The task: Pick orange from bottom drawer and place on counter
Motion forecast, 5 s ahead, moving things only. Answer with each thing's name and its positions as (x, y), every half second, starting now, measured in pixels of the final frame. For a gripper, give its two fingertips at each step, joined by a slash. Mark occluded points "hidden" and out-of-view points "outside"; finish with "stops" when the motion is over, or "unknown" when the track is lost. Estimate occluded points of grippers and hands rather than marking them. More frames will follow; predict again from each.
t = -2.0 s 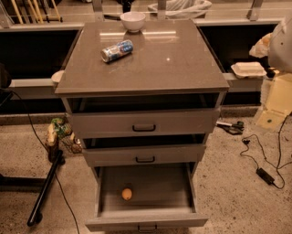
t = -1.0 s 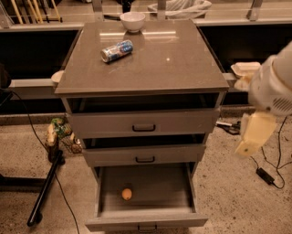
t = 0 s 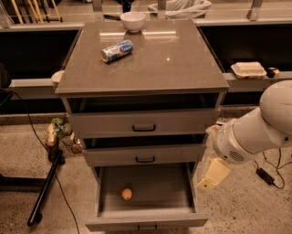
robot gripper with yellow fingers: (199, 189)/(207, 131) (184, 200)/(194, 147) (170, 211)/(180, 163) (156, 218)/(168, 176) (145, 218)/(157, 182) (144, 218)/(156, 182) (142, 217)/(152, 184) (139, 215)/(149, 184) (136, 213)/(147, 183) (132, 212)/(142, 181) (127, 211)/(136, 178)

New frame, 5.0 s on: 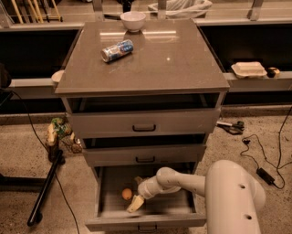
orange: (127, 194) (127, 194) (127, 194) (127, 194) (127, 194) (127, 194) (127, 194) (131, 195) (138, 196) (142, 196) (139, 195)
robot gripper with yellow fingers: (127, 211)/(136, 178) (125, 210)/(134, 178) (124, 209)/(133, 178) (123, 209)/(133, 178) (122, 208)/(133, 178) (121, 205)/(129, 183) (122, 201)/(125, 188) (126, 201)/(129, 188) (133, 202)/(135, 189) (136, 203)/(138, 189) (134, 203)/(134, 187)

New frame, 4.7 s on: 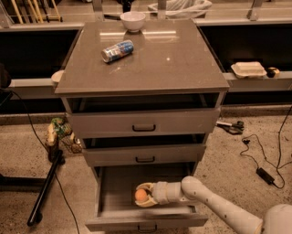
orange: (141, 196) (138, 194) (137, 189) (137, 182) (137, 175) (140, 156) (142, 144) (136, 119) (129, 90) (125, 71) (126, 64)
robot gripper with yellow fingers: (136, 202)/(136, 188) (133, 203)/(132, 187) (132, 199)/(130, 181) (132, 192)/(130, 174) (132, 185)/(129, 167) (135, 167)/(131, 148) (136, 156)/(133, 136) (130, 131)/(126, 111) (123, 101)/(120, 82) (117, 82)/(116, 63) (117, 74)/(119, 56)

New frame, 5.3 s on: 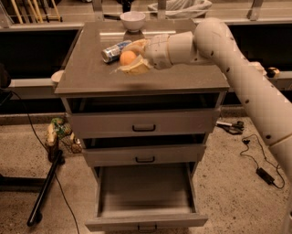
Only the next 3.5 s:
orange: (128, 59) (136, 53) (140, 53) (141, 52) (142, 52) stops
robot gripper with yellow fingers: (119, 69)/(122, 51) (127, 60)/(132, 46) (131, 58)/(139, 47) (132, 57)/(139, 46) (133, 56)/(140, 46) (134, 56)/(142, 45) (132, 58)/(144, 43) (133, 63)/(153, 38)

